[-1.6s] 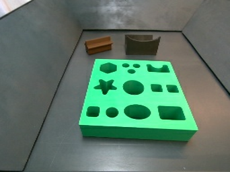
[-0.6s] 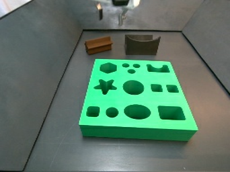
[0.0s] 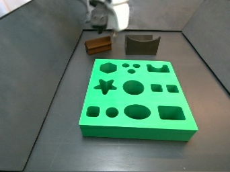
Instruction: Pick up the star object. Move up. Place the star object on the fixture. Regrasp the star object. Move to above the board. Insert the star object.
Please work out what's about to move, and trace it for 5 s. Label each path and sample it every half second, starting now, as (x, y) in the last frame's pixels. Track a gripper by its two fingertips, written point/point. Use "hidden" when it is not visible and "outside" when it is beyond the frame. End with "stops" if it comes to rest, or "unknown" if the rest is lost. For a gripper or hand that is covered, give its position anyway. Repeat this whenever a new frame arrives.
brown star-shaped peg: (98, 45) (98, 45) (97, 45) (96, 45) (96, 41) (95, 33) (95, 20) (93, 6) (90, 0) hidden hidden
gripper: (113, 43)/(101, 35) (104, 53)/(94, 45) (102, 51)/(97, 47) (100, 52)/(96, 48) (100, 49)/(96, 45) (99, 39)/(95, 36) (100, 28)/(95, 25) (98, 14)/(93, 11) outside outside outside

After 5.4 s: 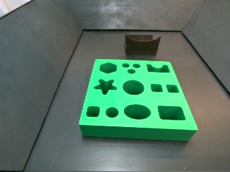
brown star-shaped peg: hidden (132, 0) (139, 0) (142, 5) (142, 16) (143, 28) (143, 34) stops
gripper: outside (139, 2)/(128, 2) (144, 2)/(134, 2) (148, 9)/(137, 9) (146, 28)/(136, 28) (146, 38)/(137, 38) (152, 40)/(132, 39) (156, 26)/(134, 25) (160, 11)/(136, 10) (165, 1)/outside (165, 2)/outside

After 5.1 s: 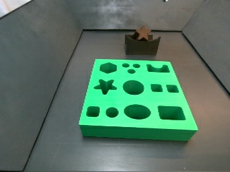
brown star-shaped peg: (143, 34) (143, 34) (143, 34) (143, 34) (143, 34) (143, 34) hidden hidden hidden (142, 19) (142, 1)
gripper: (164, 2)/outside (163, 1)/outside outside outside outside (154, 17)/(132, 16) (152, 32)/(131, 32) (152, 38)/(131, 39) (146, 38)/(137, 38) (148, 20)/(138, 22) outside

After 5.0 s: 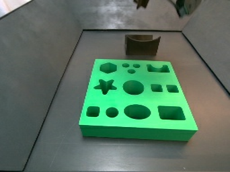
brown star-shaped peg: (142, 1) hidden hidden hidden hidden hidden (107, 4) (105, 18) (104, 29) (105, 39) (107, 52)
gripper: outside outside outside outside outside outside outside (112, 14)/(93, 9) (112, 27)/(94, 22) (111, 36)/(94, 30) (111, 55)/(96, 49)

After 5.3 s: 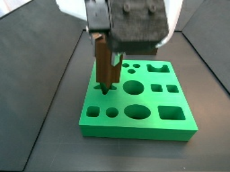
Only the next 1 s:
brown star-shaped peg: (109, 60) (106, 69) (108, 70)
gripper: (115, 64)/(100, 57) (112, 71)/(98, 65) (114, 73)/(101, 65)

